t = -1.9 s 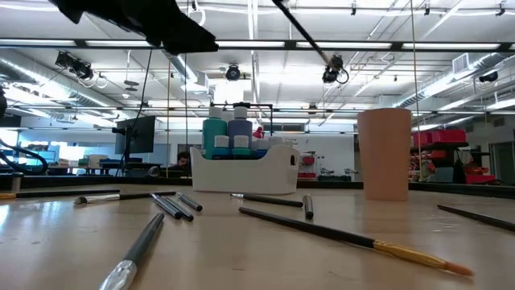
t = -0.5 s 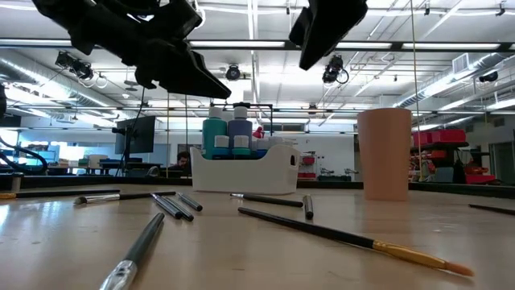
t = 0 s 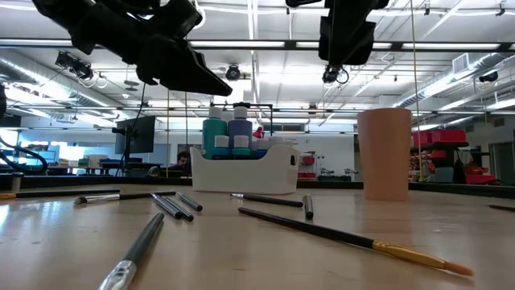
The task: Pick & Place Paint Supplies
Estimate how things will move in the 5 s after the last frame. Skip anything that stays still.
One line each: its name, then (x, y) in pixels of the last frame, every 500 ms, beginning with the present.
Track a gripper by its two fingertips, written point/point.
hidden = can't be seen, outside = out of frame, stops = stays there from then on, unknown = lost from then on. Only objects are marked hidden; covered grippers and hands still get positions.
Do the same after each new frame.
black paintbrush with gold ferrule: (308, 205) (308, 205) (308, 205) (308, 205) (308, 205) (311, 205) (310, 205) (310, 205) (310, 205) (313, 202) (318, 197)
robot's right gripper: (340, 45)/(338, 64) (309, 114)/(307, 120) (297, 145)/(303, 157) (297, 152)/(289, 154) (309, 176)/(295, 169) (312, 197)/(297, 189) (309, 201)/(299, 196) (288, 173)/(289, 175) (281, 182)/(287, 186) (277, 202)/(284, 205) (270, 199)/(271, 199)

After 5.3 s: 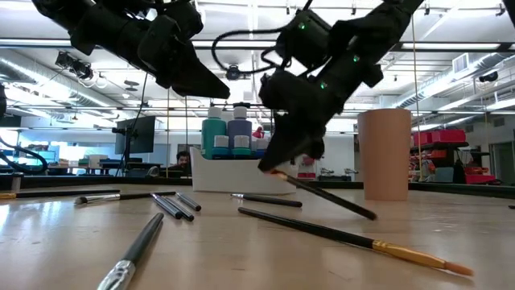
black paintbrush with gold ferrule: (321, 193) (339, 134) (357, 75) (368, 59) (370, 108) (380, 139) (385, 144) stops
robot's left gripper: (229, 95)/(229, 91) (229, 95)/(229, 91) (229, 95)/(228, 92) (232, 90)/(231, 87) (232, 89)/(232, 85) (232, 89)/(232, 85) (237, 78)/(237, 74) (238, 76)/(239, 70) (237, 78)/(238, 71) (233, 86)/(235, 77) (231, 81)/(232, 71)
robot's right gripper: (261, 167)/(261, 167) (264, 78)/(264, 78) (311, 27)/(311, 27) (353, 27)/(353, 27) (344, 67)/(344, 67) (342, 63)/(342, 64) outside outside/(348, 4) outside/(454, 68) (513, 90)/(440, 100) outside

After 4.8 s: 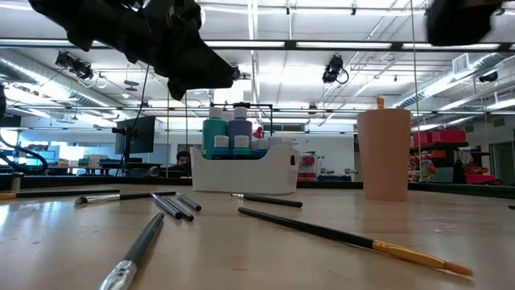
small black paintbrush: hidden hidden hidden hidden (439, 149) (396, 104) (346, 51) (345, 59) (362, 59) (388, 76) (399, 104)
robot's left gripper: (232, 83)/(233, 73) (232, 80)/(233, 69) (232, 80)/(233, 70) (232, 80)/(233, 70) (232, 80)/(233, 70) (232, 79)/(232, 69) (237, 67)/(237, 56) (237, 67)/(237, 56) (237, 71)/(238, 59) (237, 70)/(238, 59) (239, 63)/(241, 51)
robot's right gripper: outside outside outside outside (439, 131)/(438, 131) (379, 61)/(379, 61) (372, 31)/(372, 31) (359, 26)/(359, 26) (367, 20)/(367, 20) (396, 46)/(396, 46) (403, 73)/(402, 72)

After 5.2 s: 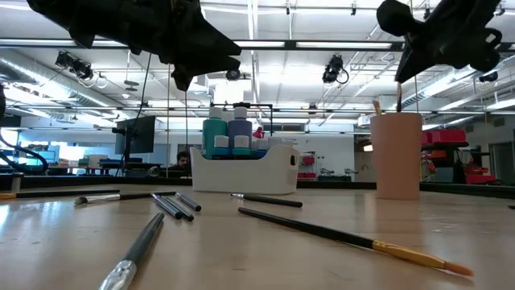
small black paintbrush: (398, 115) (397, 128) (396, 141) (395, 147) stops
robot's right gripper: (400, 81)/(397, 79) (371, 76)/(366, 72) outside (400, 58)/(391, 71) outside/(498, 153) outside outside/(486, 207) outside/(481, 204) outside/(494, 199) outside outside

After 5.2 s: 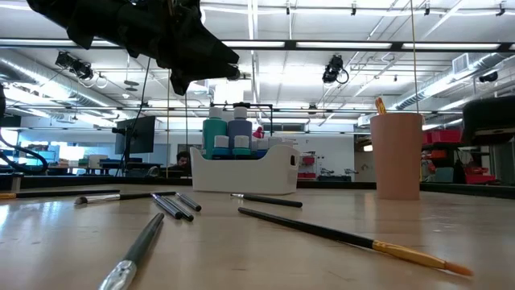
thin black paintbrush: hidden hidden hidden (402, 95) (388, 63) (382, 94) (384, 111) (388, 127) (390, 147) stops
robot's left gripper: (237, 71)/(238, 59) (237, 72)/(239, 61) (237, 72)/(239, 61) (237, 72)/(239, 61) (237, 72)/(238, 61) (237, 72)/(238, 61) (227, 92)/(229, 82) (211, 109)/(214, 99) (202, 108)/(204, 98) (128, 102)/(133, 96) (2, 137)/(12, 132)
robot's right gripper: outside outside outside (379, 93)/(379, 93) (354, 0)/(354, 0) (362, 62)/(362, 62) (361, 71)/(362, 71) (363, 82)/(363, 82) (359, 59)/(362, 61) outside outside

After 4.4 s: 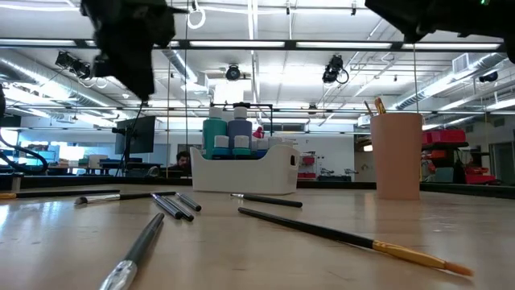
black paintbrush with gold ferrule: (53, 194) (53, 194) (53, 194) (55, 192) (63, 184) (151, 70) (202, 42) (229, 48) (247, 42) (249, 45) (245, 57)
robot's left gripper: (149, 99)/(153, 93) (29, 124)/(38, 118) outside outside outside (115, 73)/(116, 73) (165, 49)/(165, 49) (185, 46)/(185, 45) (197, 23)/(197, 23) (197, 25)/(198, 20) (199, 29)/(201, 21)
robot's right gripper: outside/(365, 2) outside outside outside outside outside outside (217, 43)/(214, 22) (205, 62)/(204, 46) (207, 57)/(207, 56) (209, 73)/(209, 73)

